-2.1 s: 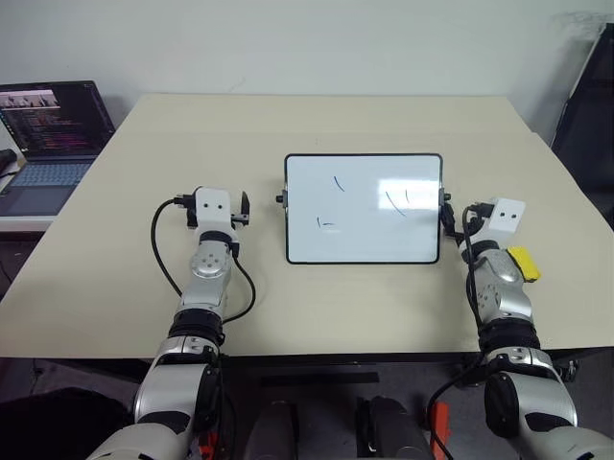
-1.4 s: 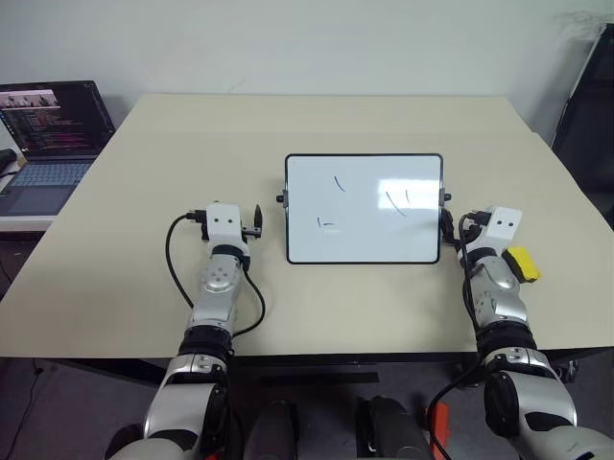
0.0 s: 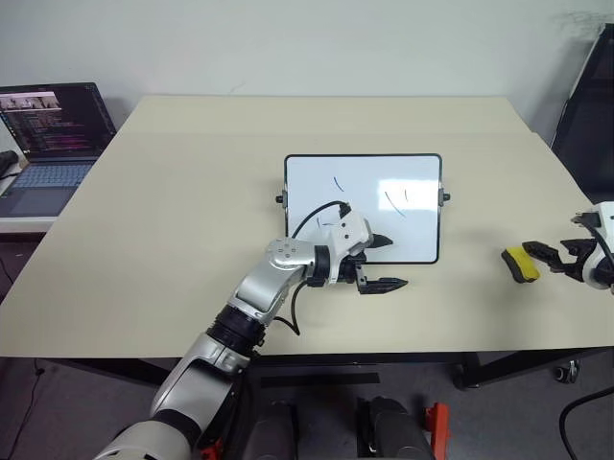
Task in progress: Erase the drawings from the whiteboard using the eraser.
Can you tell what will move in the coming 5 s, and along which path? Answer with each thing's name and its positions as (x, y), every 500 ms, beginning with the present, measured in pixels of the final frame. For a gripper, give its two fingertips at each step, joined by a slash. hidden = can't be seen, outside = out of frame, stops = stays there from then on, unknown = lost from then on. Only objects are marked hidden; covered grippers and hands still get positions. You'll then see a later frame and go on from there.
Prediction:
yellow and black eraser: (520, 264) (520, 264) (520, 264) (522, 264) (495, 215) (454, 183) (412, 184) (359, 202) (325, 210) (333, 203) (382, 214)
left gripper: (393, 242)/(408, 282) (399, 248)/(412, 289) (396, 254)/(409, 295) (395, 255)/(408, 296) (314, 232)/(332, 268) (252, 210)/(276, 245) (242, 200)/(268, 236) (249, 205)/(274, 241) (254, 211)/(278, 246) stops
right gripper: (523, 243)/(560, 241) (518, 254)/(546, 252) (516, 260)/(534, 258) (518, 262)/(531, 259) (491, 217)/(505, 207) (451, 190)/(464, 175) (409, 190)/(420, 174) (355, 209)/(364, 193) (322, 217)/(330, 202) (333, 210)/(337, 197) (379, 223)/(385, 207)

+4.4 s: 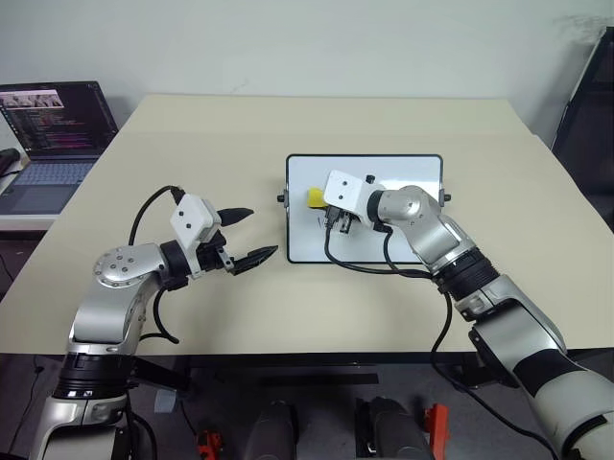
yellow and black eraser: (323, 200) (372, 212) (421, 224) (474, 230) (481, 217) (480, 205) (450, 188) (366, 174) (347, 169) (343, 188) (383, 226)
right gripper: (323, 208)/(327, 195) (369, 220)/(375, 205) (416, 233)/(423, 215) (469, 240)/(476, 220) (474, 227)/(483, 207) (474, 215)/(483, 196) (446, 198)/(455, 179) (364, 184)/(372, 166) (345, 177)/(352, 162) (339, 196)/(347, 181) (379, 234)/(386, 217)

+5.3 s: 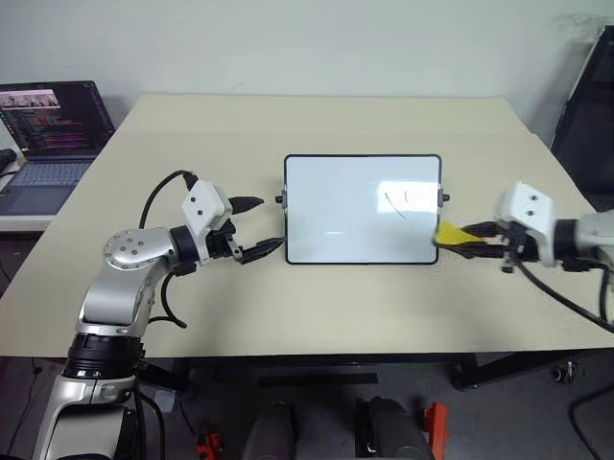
yellow and black eraser: (458, 238) (495, 221) (461, 184) (431, 165) (407, 179) (393, 195) (402, 188) (402, 207) (390, 236) (466, 243) (542, 251)
left gripper: (264, 200)/(286, 239) (261, 198)/(283, 236) (259, 196)/(282, 233) (260, 196)/(283, 233) (263, 198)/(285, 235) (264, 199)/(285, 237) (264, 199)/(286, 237) (266, 199)/(287, 237) (267, 198)/(288, 236) (335, 211)/(354, 252) (404, 224)/(419, 267)
right gripper: (451, 247)/(460, 228) (491, 231)/(500, 213) (459, 194)/(469, 176) (429, 175)/(440, 157) (406, 188)/(415, 172) (391, 203)/(400, 188) (400, 195)/(408, 180) (400, 215)/(409, 199) (390, 243)/(397, 228) (463, 247)/(475, 237) (536, 250)/(553, 245)

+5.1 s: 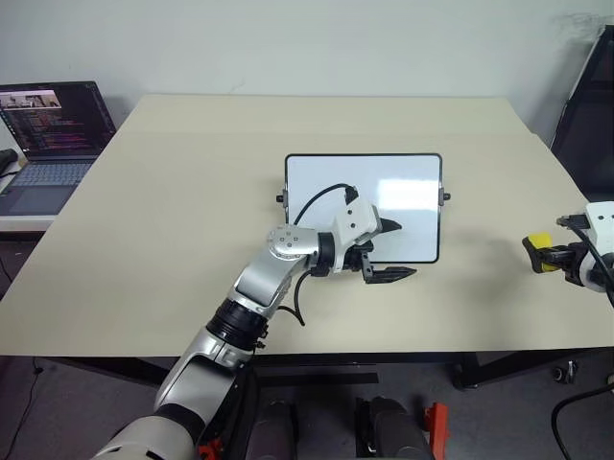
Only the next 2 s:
yellow and black eraser: (541, 253) (534, 257) (528, 262) (543, 269) (537, 267)
left gripper: (402, 227)/(416, 270) (356, 190)/(379, 227) (310, 153)/(342, 184) (189, 187)/(237, 189) (225, 212)/(266, 215)
right gripper: (536, 251)/(553, 246) (510, 224)/(541, 218) (484, 196)/(529, 189) (454, 212)/(500, 206) (448, 216)/(493, 213)

